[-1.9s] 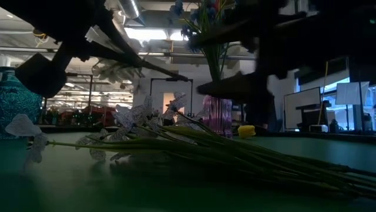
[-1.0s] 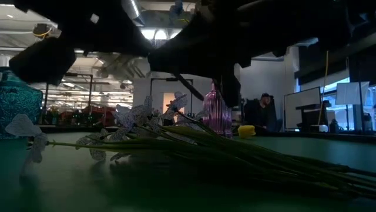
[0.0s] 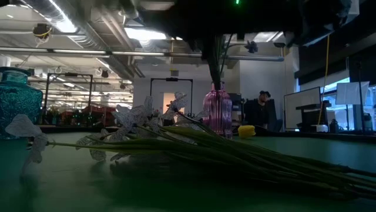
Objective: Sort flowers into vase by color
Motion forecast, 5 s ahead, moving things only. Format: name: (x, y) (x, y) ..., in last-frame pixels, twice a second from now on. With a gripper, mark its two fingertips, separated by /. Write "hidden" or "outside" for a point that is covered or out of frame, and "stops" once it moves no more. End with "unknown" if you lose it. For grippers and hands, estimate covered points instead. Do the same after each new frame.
teal glass vase: (14, 104) (14, 104) (14, 104) (14, 104) (14, 104) (13, 104) (12, 103) (11, 103) (8, 105) (4, 114) (1, 120)
white flower bunch with green leaves: hidden hidden hidden hidden hidden (42, 9) (39, 10) (36, 12) (24, 7) (25, 8) (46, 23)
robot's left gripper: outside outside outside outside outside (59, 7)/(58, 7) outside (41, 15)/(40, 14) outside (32, 4)/(31, 3) (54, 34)/(52, 32)
robot's right gripper: (145, 14)/(146, 15) outside outside outside outside outside outside outside outside outside outside

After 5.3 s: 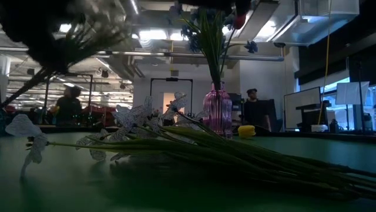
teal glass vase: (0, 120) (2, 121) (3, 120) (5, 120) (6, 119) (7, 120) (8, 120) (10, 120) stops
white flower bunch with green leaves: (73, 44) (88, 132) stops
robot's left gripper: (63, 72)/(57, 64) outside outside outside outside outside outside (15, 90)/(26, 90) (22, 91)/(28, 92) (20, 91)/(27, 92) (25, 91)/(34, 92)
robot's right gripper: outside (184, 46)/(191, 47) (220, 87)/(207, 82) (243, 103)/(220, 96) (246, 99)/(220, 95) (238, 98)/(217, 96) stops

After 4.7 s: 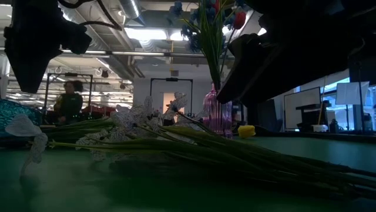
teal glass vase: (12, 119) (12, 119) (12, 119) (7, 120) hidden hidden hidden hidden (5, 68) (89, 27) (151, 5)
robot's left gripper: (25, 91)/(30, 92) (19, 94)/(32, 96) outside/(16, 124) outside outside outside outside outside outside (107, 50)/(139, 7) (145, 3)/outside
robot's right gripper: (239, 98)/(219, 98) (239, 97)/(219, 98) (243, 96)/(222, 99) (243, 96)/(222, 99) (240, 94)/(222, 100) (234, 94)/(220, 99) (236, 95)/(222, 101) (211, 71)/(204, 82) outside outside (134, 9)/outside

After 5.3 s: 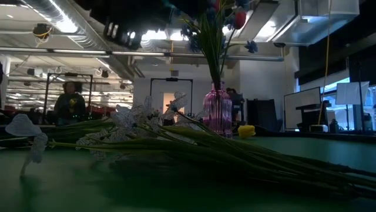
teal glass vase: (170, 1) hidden hidden hidden hidden hidden hidden (117, 13) (170, 56) (241, 84) (247, 70)
robot's right gripper: (132, 5)/outside outside outside outside outside outside outside outside (160, 53)/(186, 62) (217, 65)/(228, 85) (221, 47)/(218, 72)

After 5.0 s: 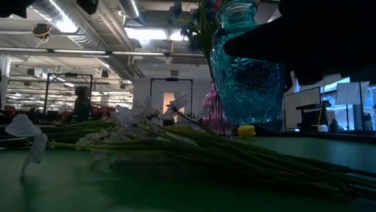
teal glass vase: (247, 68) (255, 97) (259, 95) (261, 94) (261, 94) (261, 94) (262, 94) (261, 94) (253, 94) (245, 95) (236, 97)
white lacy flower bunch: (179, 144) (179, 144) (179, 144) (179, 144) (179, 144) (184, 145) (216, 150) (270, 149) (220, 137) (197, 144) hidden
robot's left gripper: outside outside outside outside outside outside (85, 5)/outside outside outside outside (84, 2)/outside
robot's right gripper: (220, 47)/(218, 73) (228, 87)/(224, 102) (247, 87)/(230, 97) outside/(216, 23) outside/(291, 29) outside outside outside outside/(305, 176) (228, 89)/(227, 89) outside

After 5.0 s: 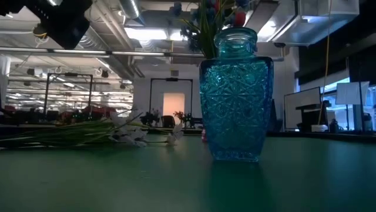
white flower bunch with green leaves: (88, 132) (88, 132) (88, 132) (87, 132) (89, 132) (92, 131) (99, 121) (103, 103) hidden hidden hidden
white lacy flower bunch: hidden (233, 6) (233, 4) (229, 5) (225, 9) (224, 13) (223, 15) stops
robot's left gripper: outside (82, 78)/(51, 39) (82, 90)/(60, 56) (62, 141)/(34, 130) (58, 127)/(44, 128) (58, 143)/(50, 145) (78, 126)/(78, 125) outside outside outside outside

